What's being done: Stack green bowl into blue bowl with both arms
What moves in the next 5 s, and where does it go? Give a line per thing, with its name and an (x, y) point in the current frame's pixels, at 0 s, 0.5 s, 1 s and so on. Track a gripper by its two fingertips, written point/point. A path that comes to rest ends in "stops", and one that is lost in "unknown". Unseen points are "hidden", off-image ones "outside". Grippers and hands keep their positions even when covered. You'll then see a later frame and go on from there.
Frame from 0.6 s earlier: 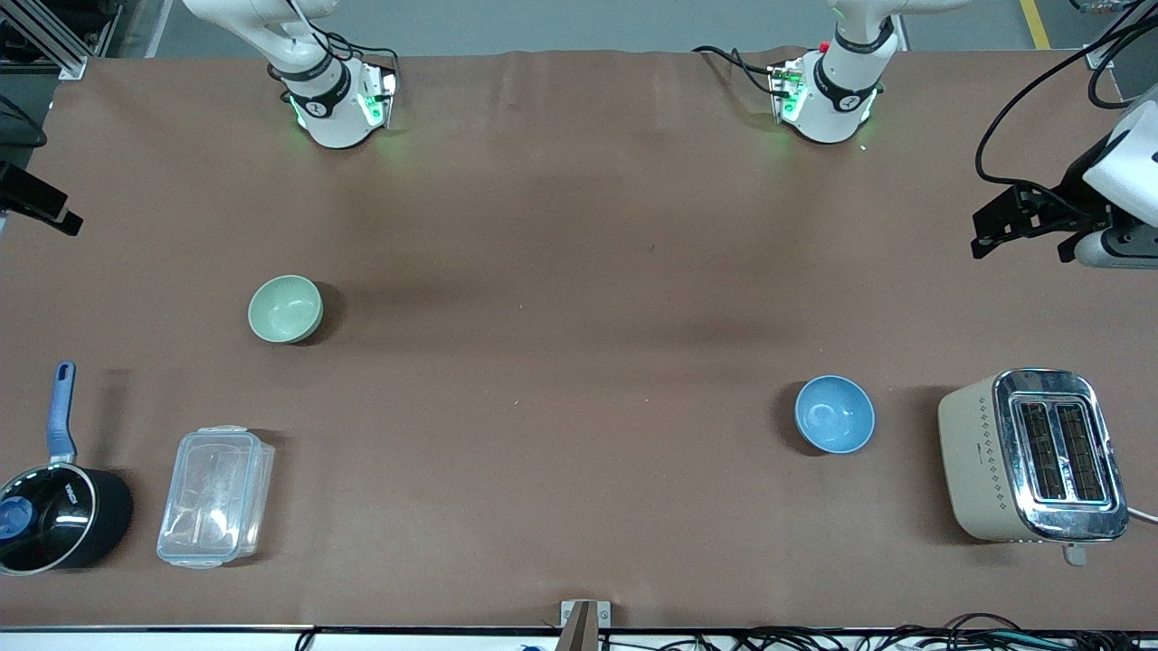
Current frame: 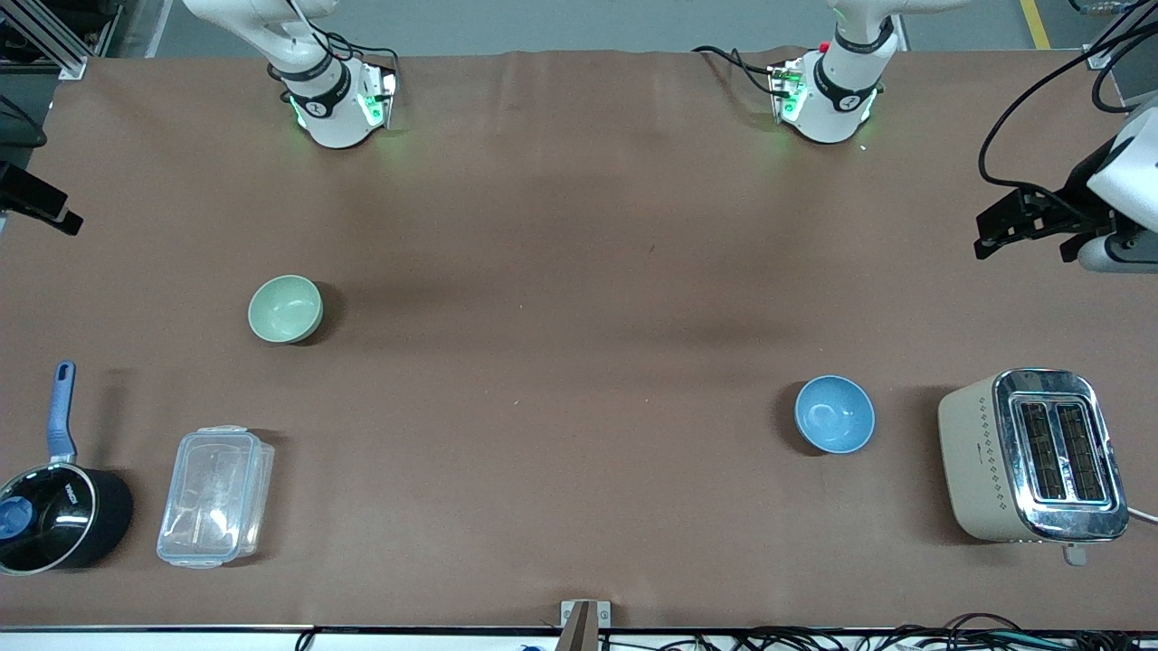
green bowl: (284, 309) (284, 309) (284, 309) (284, 309) (284, 308) (284, 308) (279, 309) (273, 310) (340, 313) (478, 325) (541, 331)
blue bowl: (834, 414) (834, 414) (834, 414) (834, 414) (832, 413) (831, 412) (738, 385) (622, 351) (555, 332) stops
robot's left gripper: (980, 254)/(1058, 256) (925, 331)/(992, 334) (866, 367)/(925, 366) (831, 395)/(882, 394) (849, 407)/(884, 406) (860, 411)/(871, 411) (794, 408)/(797, 408) (610, 328)/(613, 328) (583, 338)/(601, 338) (679, 396)/(737, 391) (829, 398)/(898, 396)
robot's right gripper: (1, 217)/(76, 228) (27, 227)/(99, 235) (154, 294)/(208, 300) (218, 298)/(265, 303) (237, 301)/(277, 305) (247, 304)/(260, 306) (248, 305)/(251, 305) (202, 304)/(205, 305) (294, 307)/(297, 308) (457, 312)/(460, 313) (518, 315)/(521, 316)

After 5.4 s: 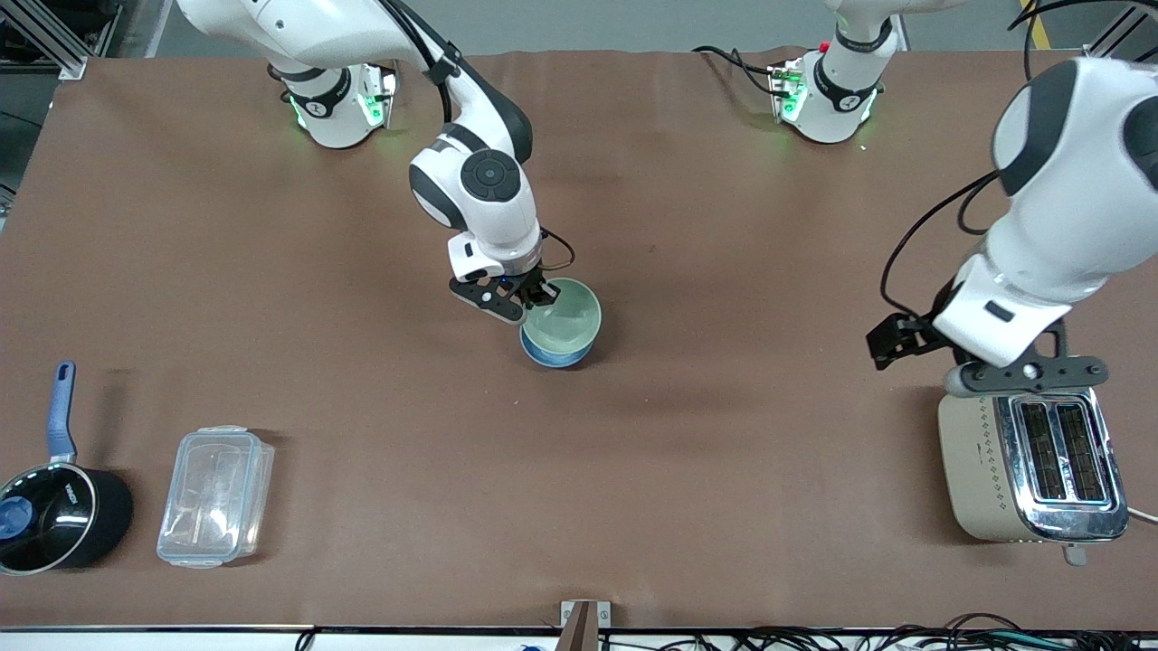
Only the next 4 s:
robot's left gripper: (880, 363)/(953, 359) (927, 333)/(1002, 329) (944, 321)/(1021, 316) (981, 296)/(1063, 294) (1017, 226)/(1099, 226) (1007, 210)/(1088, 212) (1007, 210)/(1088, 212) (998, 215)/(1078, 218) (962, 210)/(1042, 219)
robot's right gripper: (527, 303)/(529, 304) (527, 306)/(529, 307) (523, 308)/(533, 312) (490, 304)/(531, 326) (313, 305)/(366, 333) (106, 253)/(174, 273) (8, 213)/(85, 228) (27, 222)/(103, 235) (35, 222)/(111, 234)

